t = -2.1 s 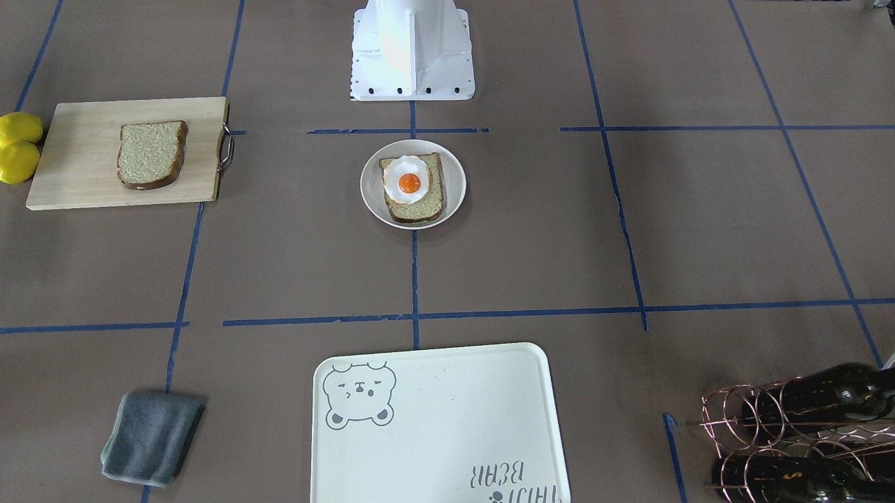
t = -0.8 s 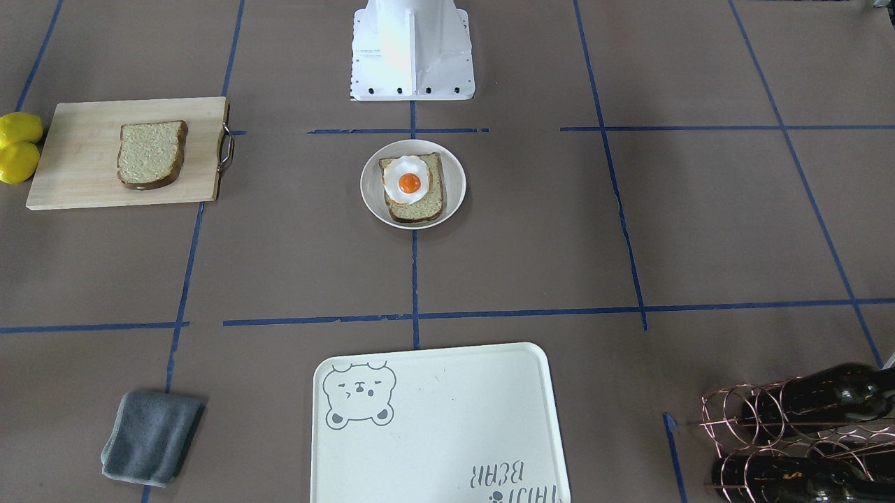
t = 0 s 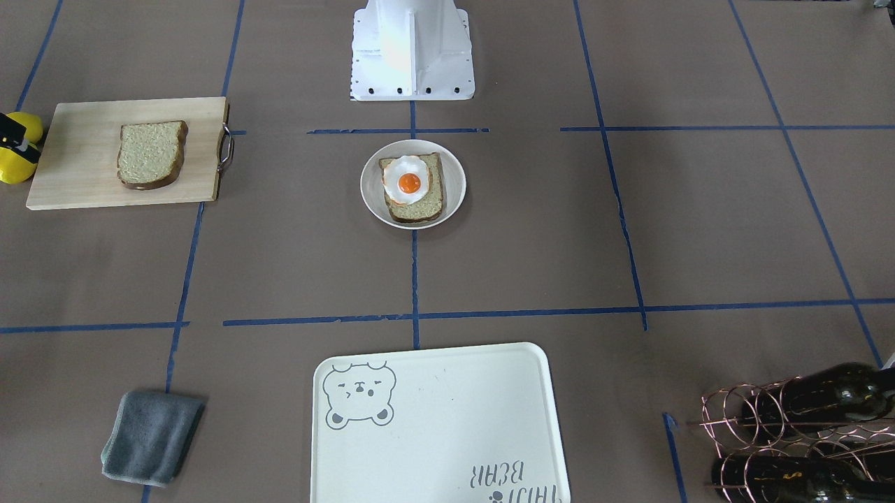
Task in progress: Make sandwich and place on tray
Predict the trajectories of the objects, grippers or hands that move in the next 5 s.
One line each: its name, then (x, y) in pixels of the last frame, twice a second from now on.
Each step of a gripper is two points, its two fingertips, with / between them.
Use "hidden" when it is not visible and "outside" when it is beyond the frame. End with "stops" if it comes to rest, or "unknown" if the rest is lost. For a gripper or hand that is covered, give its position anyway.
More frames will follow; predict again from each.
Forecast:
plain bread slice: (151, 154) (151, 154) (151, 154) (151, 154) (152, 154) (153, 154) (155, 152) (161, 145) (204, 143) (273, 146) (335, 157)
robot's right gripper: (36, 160)/outside (114, 163)/(71, 171) (140, 152)/(103, 160) (141, 151)/(107, 157) (138, 154)/(109, 158) (129, 157)/(123, 158) (131, 154)/(127, 155) (131, 148)/(129, 148) (164, 139)/(162, 140) (254, 146)/(253, 147) (363, 154)/(362, 155)

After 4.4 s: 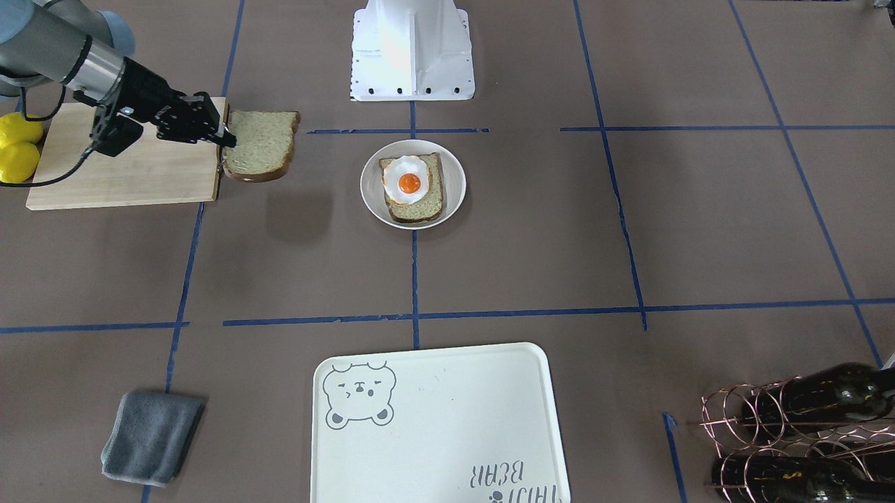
plain bread slice: (260, 144) (323, 155) (386, 167) (415, 173) stops
robot's left gripper: outside outside outside outside outside outside/(860, 143) (781, 174)/(744, 146) (605, 185)/(567, 168) (518, 175)/(481, 170) (485, 176)/(460, 174) (472, 180)/(450, 178)
robot's right gripper: (232, 144)/(230, 145) (347, 152)/(345, 153) (388, 165)/(386, 166) (390, 172)/(387, 173) (388, 174)/(386, 175) (396, 170)/(374, 177) (339, 171)/(302, 182) (247, 183)/(212, 188) (210, 185)/(175, 189) stops

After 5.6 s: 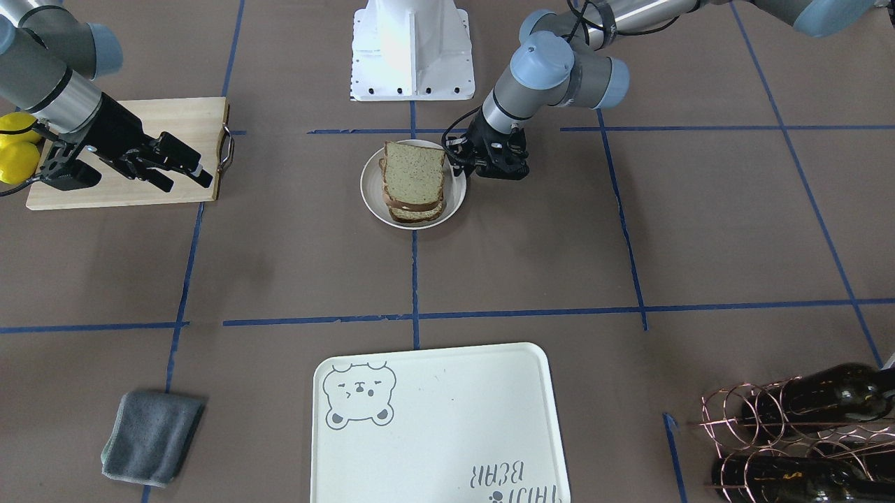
plain bread slice: (414, 176) (407, 169) (404, 189) (408, 256) (411, 324) (422, 383) (431, 414) (431, 419) stops
round white plate: (413, 184) (407, 181) (406, 203) (414, 273) (422, 342) (436, 402) (445, 430) (445, 434) stops
bread slice with egg: (413, 187) (407, 185) (406, 208) (414, 278) (422, 348) (436, 407) (445, 436) (445, 442) stops
robot's left gripper: (465, 177)/(450, 176) (453, 175)/(451, 174) (451, 179)/(449, 179) (463, 220)/(462, 220) (468, 299)/(466, 300) (480, 366)/(479, 367) (490, 390)/(488, 391) (484, 392)/(482, 394) (497, 381)/(478, 394) (563, 331)/(542, 338) (717, 271)/(690, 268)
robot's right gripper: (208, 184)/(173, 188) (209, 182)/(174, 187) (208, 179)/(172, 184) (202, 172)/(166, 177) (200, 172)/(164, 176) (201, 173)/(165, 178) (204, 174)/(169, 179) (205, 174)/(169, 179) (203, 174)/(168, 179) (156, 193)/(119, 192) (67, 202)/(19, 203)

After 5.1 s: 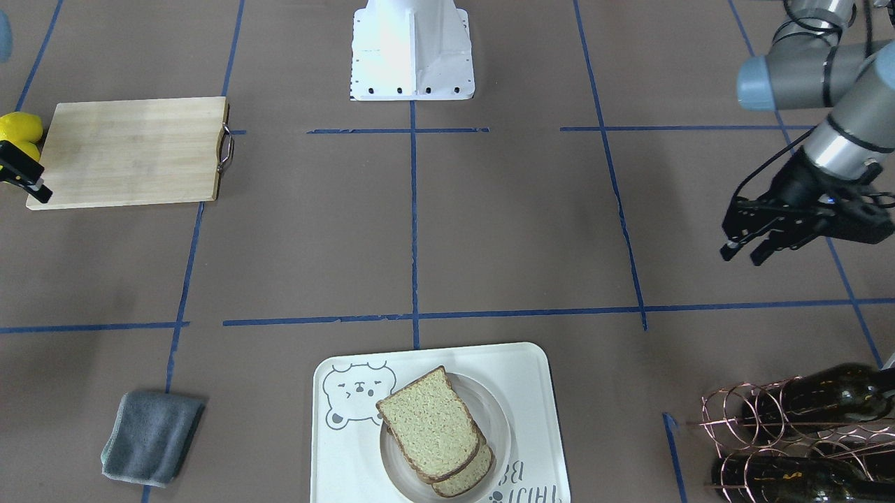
robot's left gripper: (750, 263)/(722, 259) outside/(884, 218) outside outside outside outside outside stops
robot's right gripper: (47, 199)/outside outside outside stops

